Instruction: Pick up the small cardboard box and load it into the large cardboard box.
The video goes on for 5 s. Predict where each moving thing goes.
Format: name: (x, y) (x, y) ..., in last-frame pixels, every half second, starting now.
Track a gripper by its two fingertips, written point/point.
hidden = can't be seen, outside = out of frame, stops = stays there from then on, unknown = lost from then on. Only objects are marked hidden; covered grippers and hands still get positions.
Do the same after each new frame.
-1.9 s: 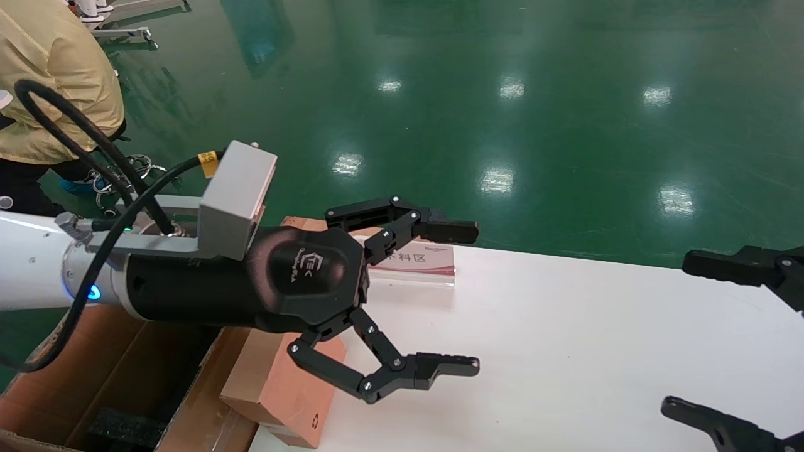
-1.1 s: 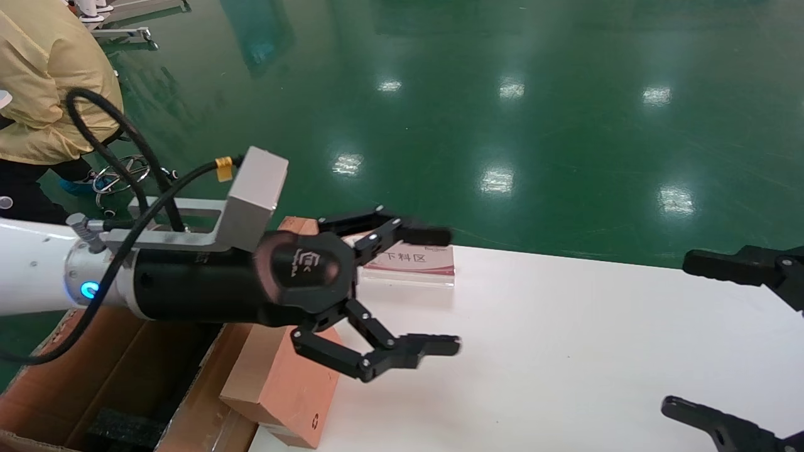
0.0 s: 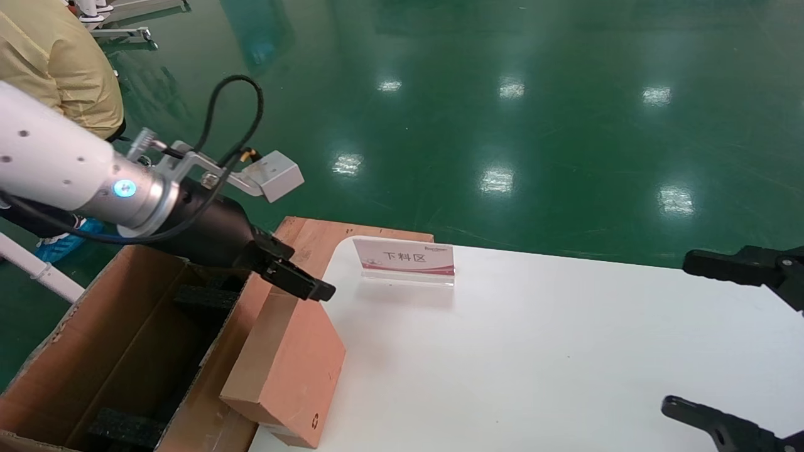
small cardboard box: (285, 367) (285, 367) (280, 371) (277, 373) (277, 374) (279, 374) (280, 373) (279, 374) (274, 377) (242, 250) (170, 214)
robot's left gripper: (335, 295)/(308, 260) (325, 302)/(293, 270) (318, 322)/(284, 291) (304, 326)/(268, 296) (300, 341)/(263, 310) (293, 361)/(257, 330) (292, 363)/(256, 333) (291, 361)/(260, 335) (287, 356)/(269, 340) (278, 259)/(270, 252) (184, 177)/(176, 171)
robot's right gripper: (671, 412)/(685, 260) (670, 412)/(685, 260) (670, 412)/(685, 260) (670, 412)/(684, 260) (670, 412)/(684, 260) (670, 412)/(685, 260) (670, 411)/(684, 260) (661, 396)/(675, 267) (646, 362)/(655, 287) (642, 331)/(645, 310) (642, 324)/(643, 317)

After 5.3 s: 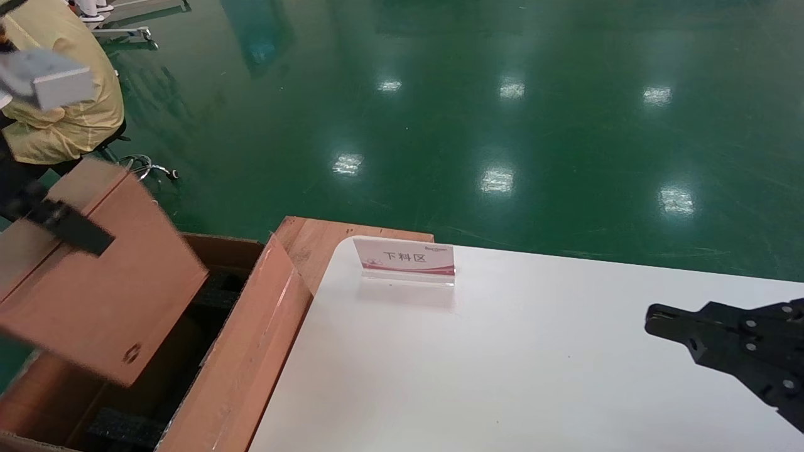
small cardboard box: (92, 272) (59, 321) (62, 329) (72, 331) (73, 333) (74, 329) (83, 319) (92, 328) (98, 339) (129, 353) (162, 369)
robot's left gripper: (112, 234)/(103, 228) (59, 291)/(50, 286) (61, 303)/(53, 299) (79, 309)/(72, 305) (77, 310)/(70, 306) (77, 306)/(71, 302) (85, 294)/(79, 290) (93, 304)/(87, 301) (100, 317)/(95, 313) (100, 319)/(91, 313) (113, 314)/(92, 298)
robot's right gripper: (642, 324)/(643, 317) (642, 327)/(644, 314) (643, 350)/(650, 295) (656, 387)/(669, 272) (669, 409)/(683, 261) stops

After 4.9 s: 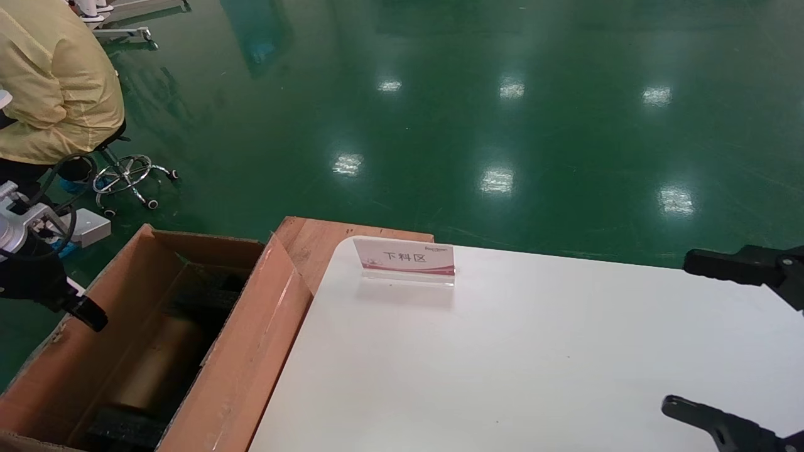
robot's left gripper: (107, 319)/(87, 306) (172, 257)/(149, 228) (249, 206)/(225, 168) (332, 245)/(315, 204) (416, 294)/(404, 243) (474, 333)/(468, 262) (480, 361)/(481, 257) (473, 366)/(476, 254) stops

